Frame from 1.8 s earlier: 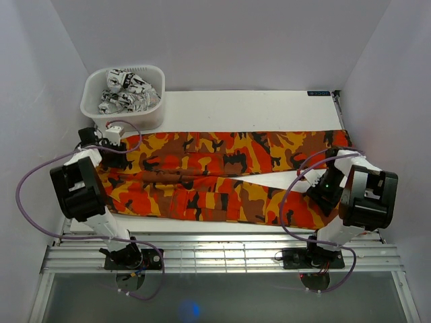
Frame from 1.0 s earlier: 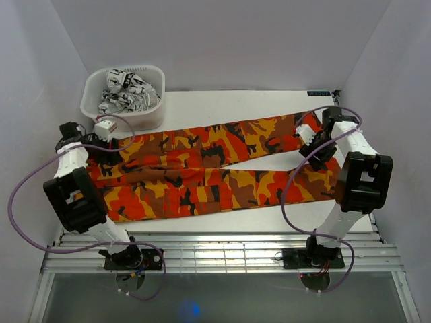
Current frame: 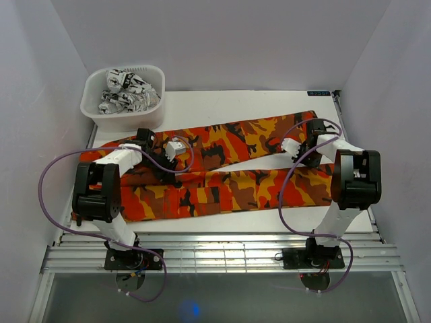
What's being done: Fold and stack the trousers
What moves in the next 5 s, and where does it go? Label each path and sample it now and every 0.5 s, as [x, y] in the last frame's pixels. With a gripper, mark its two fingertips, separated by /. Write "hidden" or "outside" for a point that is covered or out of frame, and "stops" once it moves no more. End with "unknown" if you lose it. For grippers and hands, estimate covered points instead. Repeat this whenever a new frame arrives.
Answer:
orange camouflage trousers: [201, 172] [201, 174] [201, 175] [203, 174] [207, 173] [209, 173] [206, 173] [201, 172] [201, 173] [211, 177] [211, 177]
robot's left gripper: [173, 179]/[175, 182] [170, 183]/[170, 183] [167, 184]/[167, 184] [166, 184]/[166, 185] [162, 174]/[166, 189] [119, 168]/[128, 177] [109, 201]/[117, 205] [93, 189]/[102, 193] [96, 188]/[105, 192] [107, 184]/[116, 189] [105, 141]/[114, 143]
robot's right gripper: [311, 167]/[311, 167] [331, 161]/[331, 161] [305, 166]/[309, 157] [295, 173]/[295, 173] [314, 177]/[320, 167] [332, 180]/[339, 170] [312, 181]/[315, 175] [284, 131]/[288, 124] [289, 148]/[292, 143] [314, 161]/[320, 153] [313, 144]/[321, 136]

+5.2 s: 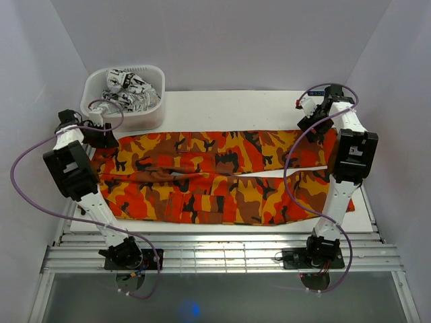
robot's left gripper: [110, 143]/[118, 144] [107, 141]/[116, 143] [106, 143]/[116, 145] [106, 143]/[116, 145] [106, 143]/[114, 146] [106, 144]/[114, 147] [107, 146]/[114, 149] [109, 146]/[115, 149] [106, 144]/[115, 149] [109, 144]/[112, 145] [109, 142]/[109, 142]
robot's right gripper: [310, 142]/[321, 130] [311, 133]/[323, 119] [325, 144]/[334, 133] [323, 182]/[326, 177] [341, 161]/[349, 154] [307, 134]/[312, 127] [309, 162]/[314, 154] [318, 138]/[327, 124] [320, 145]/[323, 139] [321, 143]/[321, 143] [325, 136]/[325, 136]

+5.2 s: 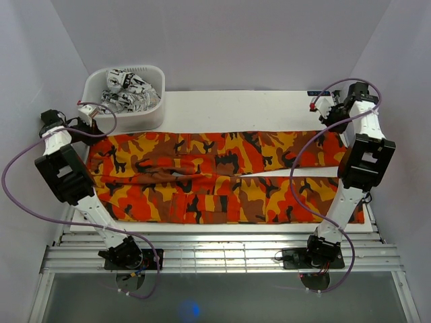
orange camouflage trousers: [216, 178] [216, 178] [216, 178] [217, 176] [218, 181] [214, 191] [209, 193] [209, 193] [208, 188] [207, 182] [207, 182]
robot's left gripper: [106, 136]/[106, 136] [108, 141]/[108, 141] [107, 142]/[107, 142] [107, 141]/[107, 141] [91, 129]/[91, 129] [92, 190]/[92, 190] [71, 181]/[84, 190] [114, 194]/[121, 198] [101, 180]/[109, 182] [102, 185]/[112, 188] [102, 184]/[111, 188]
robot's right gripper: [330, 131]/[330, 131] [319, 136]/[328, 120] [314, 138]/[317, 132] [319, 141]/[319, 141] [342, 128]/[342, 128] [339, 205]/[339, 205] [361, 179]/[375, 161] [321, 207]/[327, 200] [325, 161]/[336, 153] [331, 197]/[342, 197] [330, 200]/[338, 201]

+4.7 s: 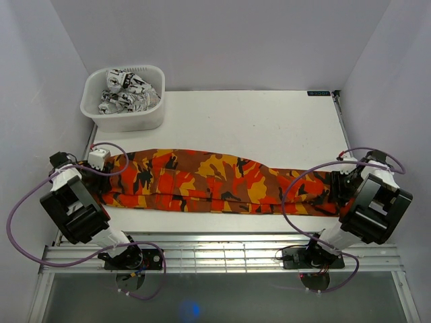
robot's left gripper: [102, 184]/[111, 188] [102, 185]/[111, 188] [102, 186]/[112, 189] [102, 187]/[112, 190] [102, 187]/[112, 191] [102, 187]/[112, 191] [103, 188]/[113, 192] [109, 179]/[116, 188] [112, 190]/[118, 202] [115, 187]/[116, 191] [113, 181]/[116, 188]
robot's right gripper: [329, 201]/[340, 201] [333, 197]/[333, 197] [343, 183]/[344, 183] [347, 162]/[348, 162] [339, 198]/[359, 189] [333, 191]/[349, 192] [333, 192]/[343, 185] [345, 180]/[345, 180] [349, 172]/[349, 172] [351, 172]/[351, 172] [352, 174]/[353, 172]

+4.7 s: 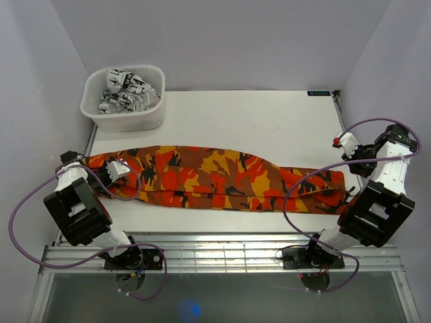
robot's left gripper: [114, 183]/[115, 184] [113, 180]/[117, 190] [117, 179]/[120, 185] [118, 177]/[118, 177] [119, 178]/[119, 178] [119, 174]/[119, 174] [113, 148]/[113, 148] [116, 176]/[116, 176] [102, 187]/[102, 187] [98, 182]/[106, 192] [101, 182]/[101, 183]
robot's right gripper: [351, 172]/[351, 172] [352, 176]/[354, 172] [345, 193]/[351, 181] [344, 193]/[350, 181] [335, 192]/[340, 178] [342, 190]/[342, 190] [353, 120]/[353, 120] [363, 172]/[363, 172] [359, 195]/[359, 195] [362, 191]/[363, 191] [363, 189]/[363, 189]

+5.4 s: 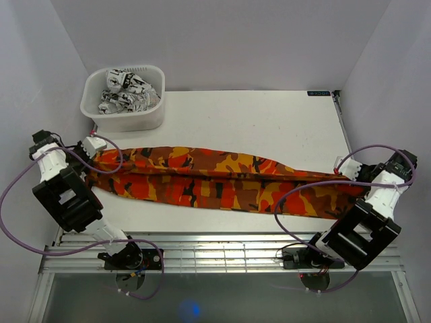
orange camouflage trousers: [213, 180] [212, 181] [212, 182] [210, 184] [210, 190] stops
robot's left gripper: [92, 166]/[92, 166] [88, 179]/[88, 179] [88, 180]/[88, 180] [83, 180]/[83, 180] [80, 190]/[88, 202] [122, 160]/[131, 174] [138, 176]/[149, 185] [138, 179]/[149, 188] [139, 180]/[147, 191] [160, 197]/[162, 210] [171, 198]/[172, 210]
robot's right gripper: [366, 181]/[366, 180] [350, 212]/[350, 212] [354, 205]/[354, 204] [358, 203]/[358, 203] [358, 217]/[366, 201] [367, 181]/[379, 165] [347, 187]/[359, 182] [351, 179]/[351, 179] [341, 174]/[355, 170] [293, 191]/[299, 184] [293, 191]/[299, 186]

